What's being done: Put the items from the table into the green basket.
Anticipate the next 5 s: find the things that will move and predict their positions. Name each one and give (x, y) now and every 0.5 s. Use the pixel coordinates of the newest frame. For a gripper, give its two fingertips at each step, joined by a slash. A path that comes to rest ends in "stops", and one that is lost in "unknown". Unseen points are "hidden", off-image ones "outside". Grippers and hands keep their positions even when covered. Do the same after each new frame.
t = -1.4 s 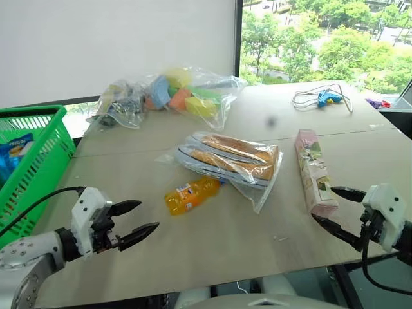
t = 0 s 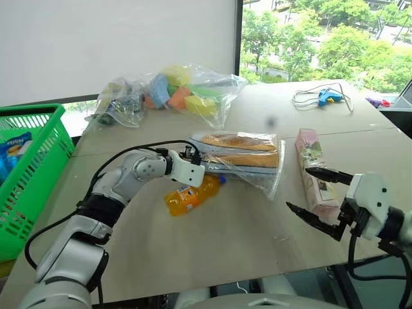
orange sneakers in a clear bag: (235, 158) (157, 115) (127, 120) (123, 142) (116, 145) (116, 144) (115, 146) (128, 138) (133, 135) (126, 139) (112, 147)
orange soda bottle: (192, 194) (193, 195) (198, 193) (195, 194) (187, 184) (179, 158) (140, 98) (44, 108) hidden hidden hidden
long pink box: (316, 173) (318, 173) (325, 176) (320, 175) (315, 172) (316, 172) (315, 172) (329, 177) (333, 180) (327, 176) (315, 171)
left gripper: (218, 154)/(224, 167) (142, 119)/(150, 127) (122, 117)/(138, 131) (173, 146)/(192, 164) (193, 161)/(209, 181) (179, 144)/(195, 160) (137, 100)/(152, 107) (46, 109)/(61, 114) (23, 99)/(39, 97) (156, 102)/(178, 115) (250, 137)/(271, 145)
right gripper: (305, 169)/(286, 202) (284, 148)/(266, 182) (277, 142)/(259, 176) (299, 154)/(281, 186) (303, 161)/(290, 195) (288, 135)/(276, 170) (257, 94)/(248, 133) (227, 80)/(218, 116) (229, 86)/(217, 118) (275, 108)/(259, 133) (324, 136)/(301, 155)

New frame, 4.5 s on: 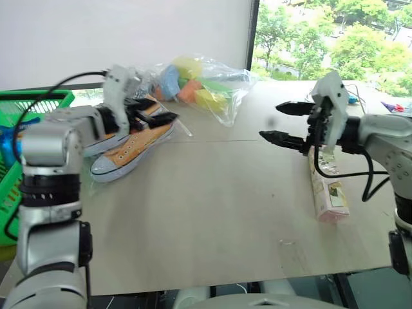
orange sneakers in a clear bag: (126, 139) (112, 147) (88, 163) (92, 160) (91, 162) (77, 170) (62, 178) (57, 181) (92, 156) (130, 137) (153, 129)
long pink box: (327, 176) (315, 171) (294, 166) (299, 166) (299, 166) (290, 163) (283, 160) (301, 156) (214, 109) (89, 63) (3, 64)
left gripper: (156, 102)/(178, 115) (250, 137)/(271, 145) (299, 144)/(312, 155) (294, 147)/(305, 158) (285, 146)/(299, 157) (278, 154)/(294, 161) (274, 163)/(290, 169) (288, 158)/(300, 165) (214, 129)/(221, 137) (97, 97)/(113, 117) (26, 80)/(49, 98)
right gripper: (275, 108)/(259, 133) (324, 136)/(301, 155) (344, 151)/(318, 168) (326, 173)/(305, 187) (349, 170)/(325, 190) (359, 166)/(332, 186) (352, 177)/(325, 198) (344, 164)/(317, 185) (297, 123)/(278, 149) (232, 100)/(220, 135) (206, 88)/(197, 126)

